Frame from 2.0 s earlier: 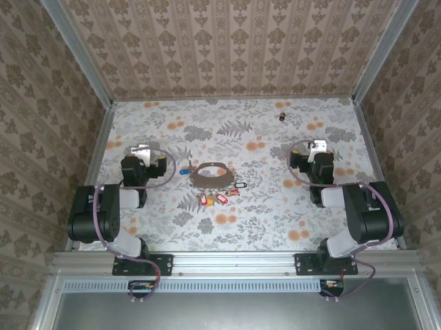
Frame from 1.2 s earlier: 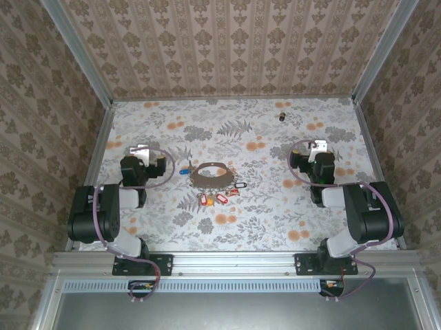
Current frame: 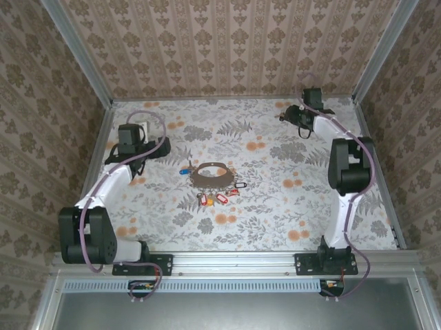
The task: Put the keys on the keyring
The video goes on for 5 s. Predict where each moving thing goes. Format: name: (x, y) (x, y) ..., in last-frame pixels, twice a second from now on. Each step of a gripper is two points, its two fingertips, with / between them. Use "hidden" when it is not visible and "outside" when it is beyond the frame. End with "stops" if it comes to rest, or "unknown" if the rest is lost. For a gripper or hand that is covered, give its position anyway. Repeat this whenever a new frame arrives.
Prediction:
small black-headed key: (282, 117) (282, 117) (283, 122) (287, 157) (294, 185) (294, 185) (294, 185) (294, 185) hidden hidden hidden
robot's left gripper: (142, 146)/(165, 143) (159, 147)/(182, 148) (159, 148)/(183, 150) (160, 149)/(183, 151) (168, 150)/(191, 156) (189, 159)/(206, 172) (191, 160)/(206, 172) (188, 158)/(204, 170) (187, 157)/(203, 168) (204, 169)/(209, 185) (213, 174)/(215, 188)
robot's right gripper: (288, 115)/(297, 119) (273, 105)/(282, 110) (272, 115)/(281, 120) (277, 146)/(287, 151) (281, 175)/(293, 179) (245, 177)/(249, 169) (240, 179)/(239, 171) (237, 174)/(236, 169) (234, 181)/(234, 180) (232, 184)/(232, 183) (226, 184)/(226, 183)

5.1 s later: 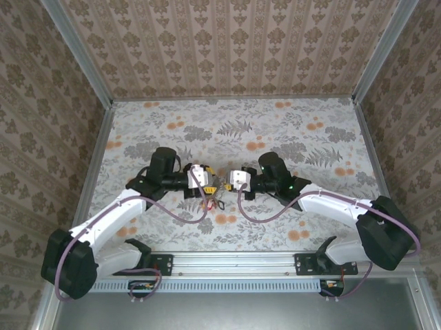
robot's left gripper: (214, 175)/(215, 188) (220, 181)/(220, 187) (219, 182)/(219, 182) (217, 176)/(217, 176) (217, 176)/(217, 176) (218, 177)/(218, 177) (218, 169)/(218, 169) (218, 171)/(218, 171) (219, 175)/(219, 175) (220, 178)/(220, 178) (222, 178)/(222, 178)
robot's right gripper: (225, 185)/(225, 184) (224, 187)/(224, 186) (224, 187)/(224, 179) (231, 188)/(232, 177) (237, 183)/(238, 175) (229, 188)/(230, 176) (224, 195)/(225, 183) (230, 189)/(232, 177) (233, 180)/(236, 169) (232, 180)/(234, 173) (231, 176)/(232, 172)

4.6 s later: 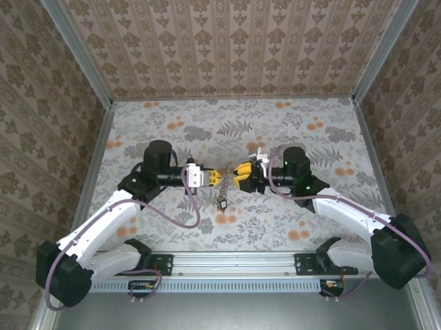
metal keyring plate with tagged keys: (224, 185) (224, 185) (225, 184) (226, 184) (225, 185) (229, 184) (233, 184) (233, 186) (231, 189) stops
robot's left gripper: (220, 178)/(220, 178) (222, 178)/(222, 178) (222, 177)/(222, 177) (222, 177)/(222, 177) (222, 177)/(222, 177) (220, 172)/(219, 185) (215, 172)/(215, 189) (216, 169)/(216, 184) (216, 162)/(217, 177) (216, 169)/(218, 178) (224, 175)/(225, 180)
robot's right gripper: (232, 180)/(234, 172) (231, 177)/(232, 172) (230, 175)/(231, 171) (230, 177)/(230, 173) (229, 172)/(229, 172) (231, 171)/(231, 171) (232, 170)/(232, 169) (231, 172)/(231, 171) (230, 177)/(229, 177) (230, 180)/(230, 179) (230, 181)/(230, 180)

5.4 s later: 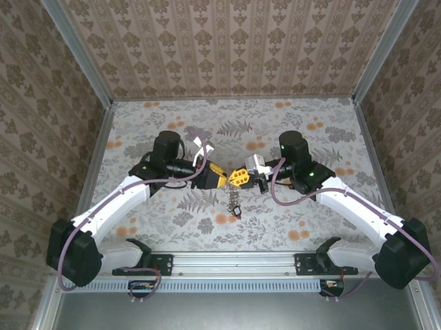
robot's left gripper: (227, 177)/(227, 181) (231, 180)/(231, 182) (228, 181)/(228, 184) (226, 178)/(226, 179) (223, 175)/(224, 179) (226, 181)/(227, 182) (228, 181)/(228, 183) (222, 177)/(223, 178) (227, 178)/(228, 178) (210, 165)/(212, 167) (213, 168)/(214, 179)
robot's right gripper: (229, 182)/(229, 182) (229, 184)/(229, 183) (229, 184)/(229, 183) (230, 184)/(230, 184) (230, 185)/(230, 184) (230, 185)/(230, 184) (230, 185)/(230, 184) (230, 185)/(230, 184) (230, 184)/(230, 183) (229, 173)/(229, 172) (228, 172)/(228, 172)

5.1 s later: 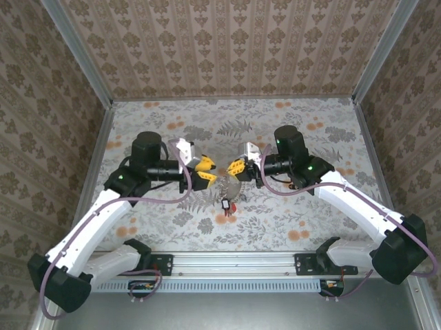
metal keyring plate with tagged keys: (229, 188) (228, 187) (229, 188) (227, 190) (225, 194) (224, 197) stops
robot's left gripper: (215, 168)/(217, 178) (223, 169)/(223, 175) (224, 175)/(224, 175) (223, 175)/(223, 175) (220, 181)/(220, 181) stops
robot's right gripper: (228, 173)/(228, 172) (227, 172)/(227, 171) (226, 173)/(226, 173) (233, 177)/(232, 168) (236, 181)/(238, 165) (231, 186)/(231, 170) (230, 181)/(233, 165) (226, 184)/(229, 169) (228, 182)/(231, 169) (227, 184)/(229, 175) (225, 189)/(227, 179)

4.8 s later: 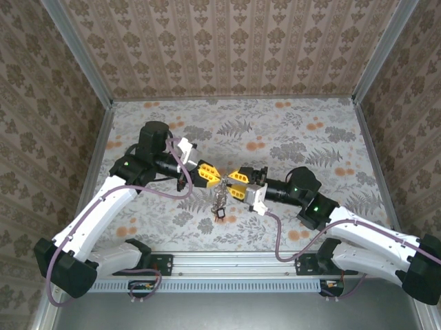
metal keyring plate with tagged keys: (221, 195) (221, 196) (224, 195) (223, 197) (225, 197) (227, 200) (228, 204) (230, 210) (232, 208) (235, 202) (238, 205)
robot's left gripper: (220, 180)/(219, 180) (219, 179)/(219, 179) (219, 179)/(219, 179) (219, 179)/(219, 180) (219, 180)/(219, 180) (218, 183)/(218, 183) (216, 186)/(216, 186) (214, 177)/(212, 186) (216, 181)/(214, 196) (225, 184)/(223, 197) (228, 185)/(227, 192)
robot's right gripper: (227, 186)/(229, 176) (224, 187)/(226, 177) (222, 183)/(224, 175) (221, 179)/(222, 175) (222, 178)/(222, 178) (226, 179)/(226, 179) (230, 183)/(230, 182) (234, 193)/(233, 192) (238, 196)/(238, 195) (236, 192)/(236, 191) (232, 188)/(232, 187)

